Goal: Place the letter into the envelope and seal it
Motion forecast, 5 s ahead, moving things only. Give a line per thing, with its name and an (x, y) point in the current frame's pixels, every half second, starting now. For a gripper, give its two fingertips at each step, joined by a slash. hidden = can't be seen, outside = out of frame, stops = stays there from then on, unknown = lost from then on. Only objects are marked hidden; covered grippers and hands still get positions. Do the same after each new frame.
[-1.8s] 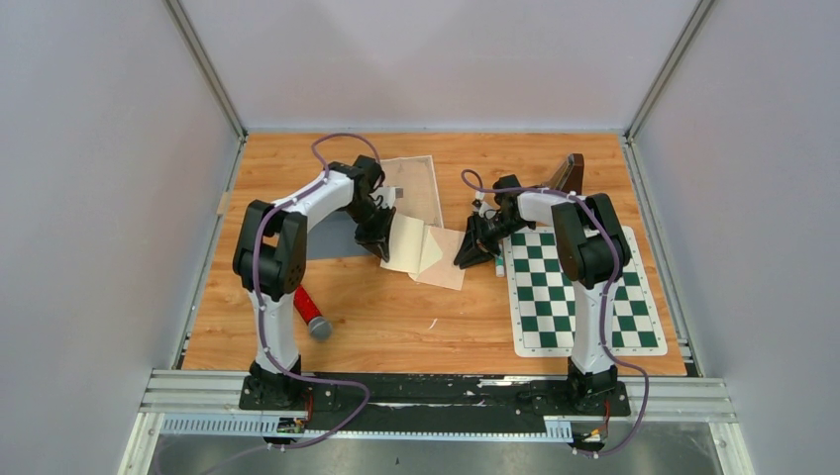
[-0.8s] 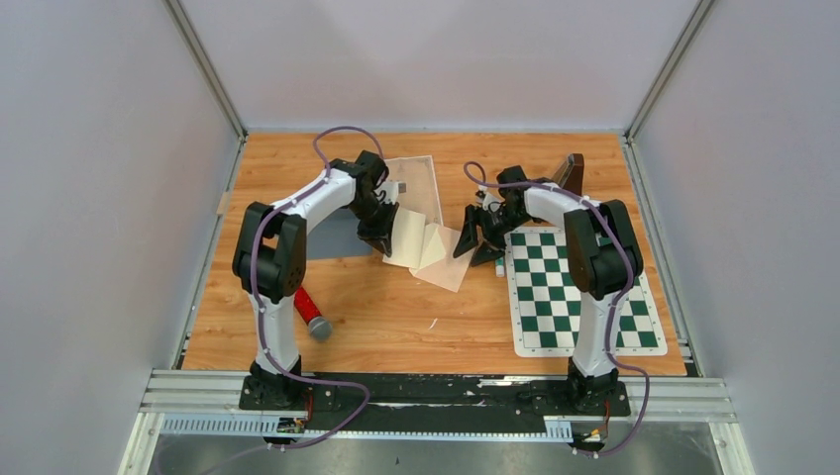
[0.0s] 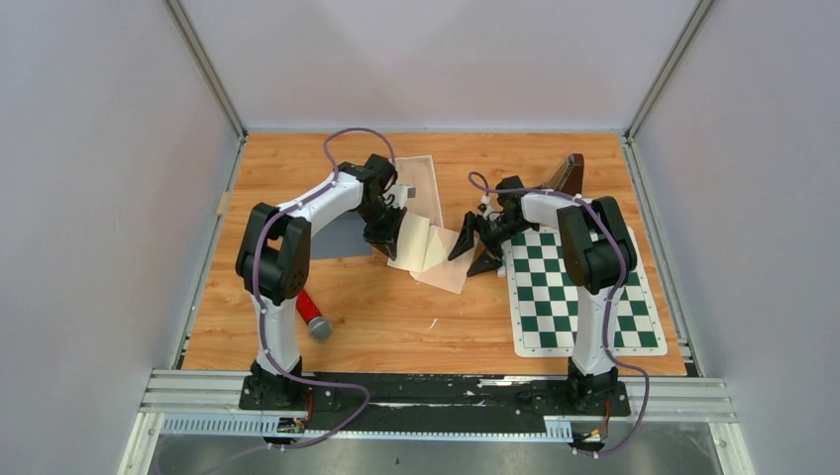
cream folded letter: (409, 243) (409, 248) (407, 252) (406, 255) (408, 262) (407, 265) (408, 262) (410, 264) (412, 262) (406, 267) (403, 269)
pink envelope: (441, 260) (439, 263) (436, 269) (433, 274) (434, 279) (433, 278) (433, 277) (433, 281) stops
robot's left gripper: (395, 258)/(395, 258) (398, 266)/(398, 266) (390, 267)/(390, 267) (392, 271)/(392, 271) (394, 280)/(394, 280) (394, 282)/(394, 282) (396, 278)/(396, 278) (396, 284)/(396, 284) (397, 281)/(397, 281) (392, 285)/(392, 285) (391, 286)/(391, 286)
robot's right gripper: (449, 260)/(466, 274) (449, 261)/(465, 275) (449, 261)/(465, 276) (449, 261)/(464, 276) (447, 259)/(460, 273) (448, 261)/(456, 269) (450, 262)/(458, 269) (452, 258)/(455, 261) (444, 260)/(445, 261) stops

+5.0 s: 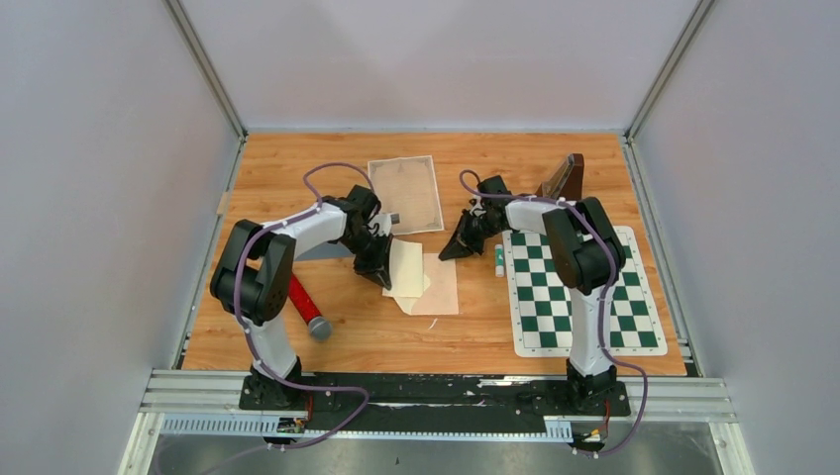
robot's right gripper: (442, 258)/(443, 258) (445, 258)/(446, 258) (446, 258)/(447, 259) (447, 258)/(448, 259) (448, 258)/(448, 258) (449, 257)/(450, 258) (451, 257)/(452, 258) (454, 259)/(454, 260) (450, 250)/(452, 252) (459, 262)/(475, 272) (452, 263)/(460, 270)

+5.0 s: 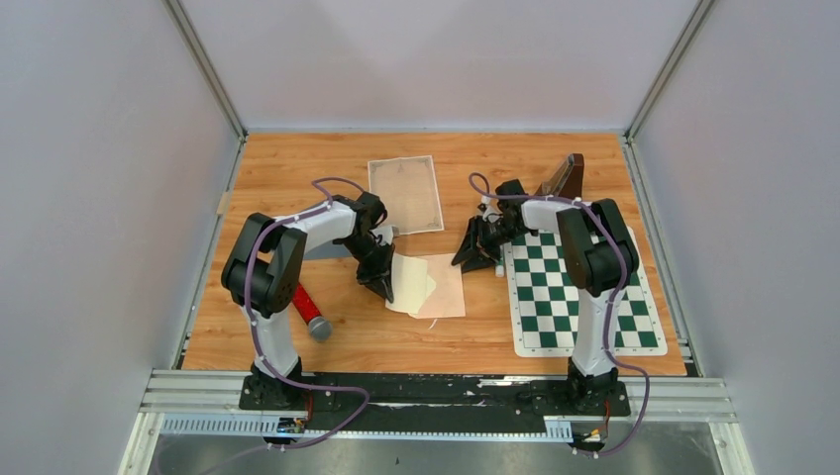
robot's left gripper: (392, 301)/(392, 301) (385, 299)/(395, 297) (387, 276)/(393, 274) (390, 259)/(395, 258) (392, 259)/(392, 259) (379, 272)/(379, 272) (377, 277)/(377, 277) (379, 274)/(381, 274) (380, 263)/(387, 261) (387, 271)/(387, 271) (385, 284)/(385, 284)

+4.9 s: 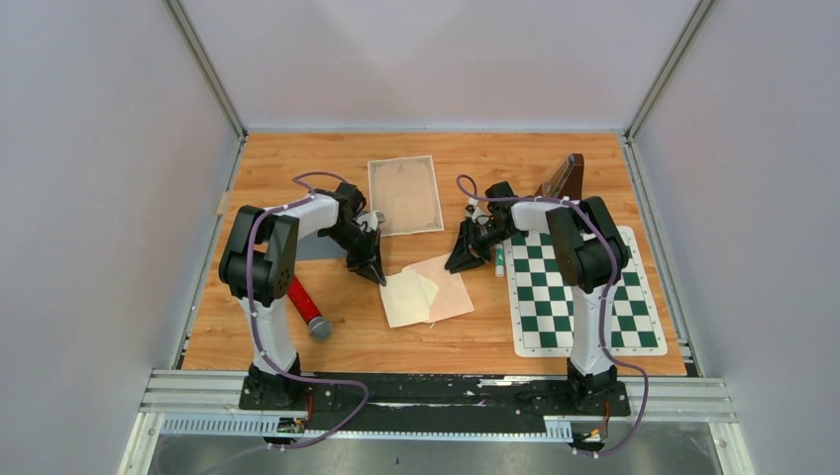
cream folded letter: (404, 298) (402, 300) (403, 298) (402, 291) (403, 286) (409, 284) (415, 283) (418, 283) (420, 283) (422, 281) (427, 279)
robot's left gripper: (385, 283)/(385, 283) (381, 286)/(381, 286) (384, 276)/(384, 276) (387, 277)/(387, 277) (388, 266)/(388, 266) (399, 262)/(399, 262) (403, 266)/(403, 266) (398, 277)/(402, 274) (402, 279)/(402, 279) (403, 277)/(403, 277) (408, 275)/(408, 275)
robot's right gripper: (445, 268)/(449, 271) (445, 268)/(449, 271) (445, 267)/(448, 270) (444, 267)/(448, 270) (444, 267)/(448, 270) (444, 267)/(448, 270) (444, 267)/(448, 270) (445, 266)/(449, 269) (445, 266)/(449, 269) (460, 265)/(477, 276) (447, 276)/(466, 286)

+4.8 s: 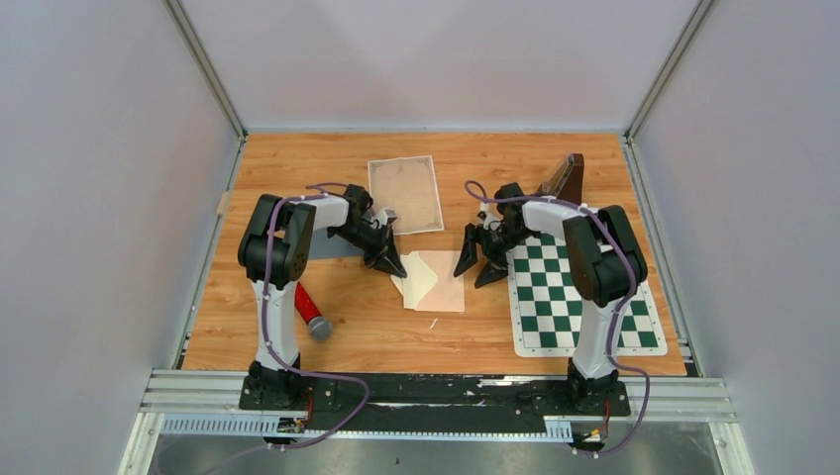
robot's left gripper: (406, 275)/(406, 275) (411, 273)/(411, 273) (421, 269)/(421, 269) (415, 277)/(415, 277) (420, 271)/(420, 271) (425, 270)/(425, 270) (427, 269)/(427, 269) (427, 269)/(427, 269) (421, 269)/(426, 268) (412, 269)/(412, 269) (401, 268)/(403, 268)

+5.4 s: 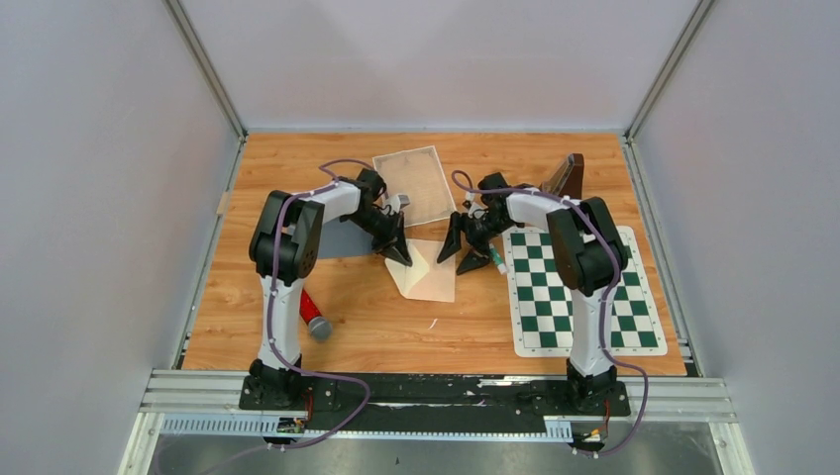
cream folded letter: (430, 270) (432, 279) (429, 283) (423, 280) (414, 279) stops
pink envelope: (428, 270) (429, 279) (427, 283) (420, 280) (411, 279) stops
robot's left gripper: (411, 264)/(411, 264) (413, 274)/(413, 274) (411, 276)/(411, 276) (403, 272)/(407, 270) (395, 271)/(395, 271) stops
robot's right gripper: (439, 261)/(457, 272) (446, 249)/(460, 260) (448, 250)/(458, 257) (454, 256)/(465, 261) (447, 257)/(456, 261) (441, 253)/(449, 256) (431, 251)/(434, 252) stops

